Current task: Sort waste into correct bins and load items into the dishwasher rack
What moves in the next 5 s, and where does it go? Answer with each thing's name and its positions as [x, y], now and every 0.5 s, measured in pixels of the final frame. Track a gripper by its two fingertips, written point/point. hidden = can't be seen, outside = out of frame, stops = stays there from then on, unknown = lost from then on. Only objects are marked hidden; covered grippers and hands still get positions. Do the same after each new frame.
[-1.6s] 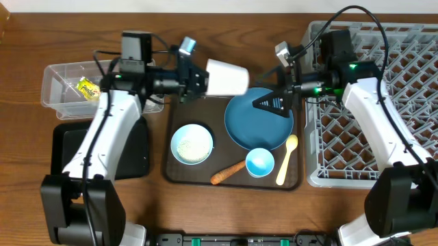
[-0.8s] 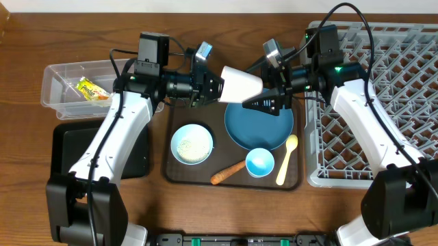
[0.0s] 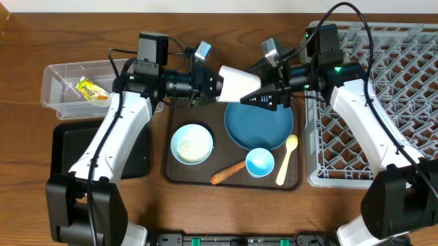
pale pink cup: [238, 85] [252, 85] [306, 82] [403, 103] hidden hidden [437, 149] [437, 146] [437, 146] hidden hidden
robot's left gripper: [233, 90]/[235, 88] [219, 93]/[228, 87] [169, 106]/[183, 100] [161, 106]/[176, 100] [161, 106]/[176, 101] [161, 107]/[176, 102] [161, 108]/[176, 102] [161, 108]/[176, 102] [161, 108]/[176, 102] [170, 110]/[186, 106] [218, 137]/[235, 141]
robot's right gripper: [241, 99]/[237, 80] [240, 93]/[243, 79] [302, 92]/[317, 91] [409, 102]/[431, 113] outside outside outside outside [437, 108]/outside [354, 81]/[385, 92] [327, 88]/[361, 91]

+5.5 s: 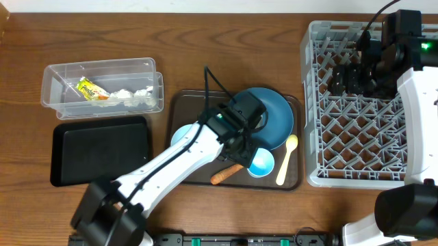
light blue cup: [259, 163] [259, 162] [259, 162] [261, 164] [260, 161] [231, 106] [228, 67] [241, 66] stops
robot's left gripper: [235, 150]/[252, 158] [243, 155]/[250, 158] [244, 156]/[249, 158] [251, 159]/[253, 160] [251, 159]/[251, 160] [210, 99]/[211, 99] [212, 60]/[212, 60] [228, 69]/[228, 69] stops
robot's right gripper: [329, 88]/[364, 91] [329, 88]/[365, 91] [329, 88]/[365, 91] [329, 88]/[365, 91] [329, 88]/[365, 91] [323, 77]/[357, 79] [275, 81]/[286, 61] [256, 86]/[256, 51] [244, 87]/[242, 58] [241, 85]/[238, 56] [242, 82]/[237, 58]

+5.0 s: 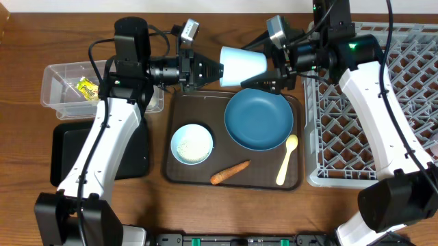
light blue cup: [243, 66] [242, 66] [268, 65] [342, 68] [398, 83] [420, 104] [432, 118] [429, 122] [425, 125] [423, 127] [422, 128]
robot's left gripper: [228, 71]/[228, 71] [228, 72]/[229, 69] [202, 90]/[211, 86] [165, 110]/[180, 106] [162, 110]/[177, 106] stops
robot's right gripper: [242, 82]/[237, 58] [241, 80]/[238, 60] [254, 72]/[263, 60] [345, 67]/[364, 68] [431, 91]/outside outside [431, 112]/outside [426, 115]/outside [419, 109]/outside [380, 66]/[412, 79] [276, 80]/[306, 71]

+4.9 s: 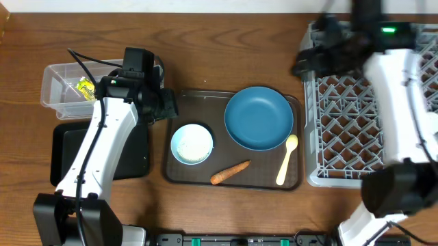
dark blue plate: [259, 118] [256, 119] [252, 119] [249, 118] [272, 85] [350, 32] hidden [434, 61] [421, 57] [401, 56] [391, 62]
robot's right gripper: [288, 73]/[319, 66] [269, 97]/[299, 89] [270, 110]/[285, 107] [278, 110]/[278, 110] [294, 82]/[294, 82] [412, 32]/[412, 32] outside outside outside [394, 81]/[423, 85] [396, 68]/outside

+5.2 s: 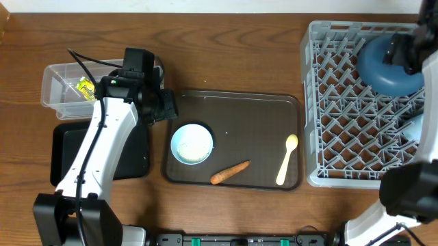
light blue bowl: [192, 144] [192, 144] [192, 144] [192, 144] [192, 144] [192, 144] [192, 144] [192, 144] [188, 141] [158, 130] [126, 126]
white rice: [193, 147] [193, 147] [193, 147] [193, 147] [193, 147] [193, 147] [193, 147] [193, 147] [190, 144] [160, 134] [128, 130]
robot's left gripper: [161, 112]/[177, 108] [161, 112]/[177, 109] [161, 113]/[176, 110] [155, 119]/[171, 116] [158, 120]/[175, 117] [190, 122]/[206, 121] [206, 137]/[220, 138] [210, 142]/[215, 142] [208, 143]/[209, 143] [184, 126]/[184, 126] [139, 116]/[140, 115]
robot's right gripper: [398, 56]/outside [349, 62]/[387, 66] [285, 89]/[317, 83] [239, 120]/[267, 109] [240, 119]/[273, 113] [289, 98]/[325, 99] [299, 95]/[336, 97] stops

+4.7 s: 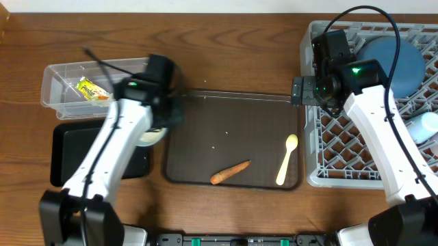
light blue bowl: [146, 126] [121, 126] [114, 128] [109, 125] [106, 124] [106, 125] [105, 125] [108, 124] [130, 121] [172, 118] [199, 117]
white rice: [149, 130] [122, 130] [113, 140] [112, 150] stops
robot's left gripper: [164, 118]/[164, 118] [131, 113]/[132, 113] [119, 118]/[119, 117] [105, 117]/[105, 117] [105, 118]/[105, 118] [104, 118]/[104, 118] [104, 118]/[104, 118] [105, 117]/[105, 117] [127, 113]/[127, 113] [183, 112]/[184, 112] [231, 117]/[231, 117]

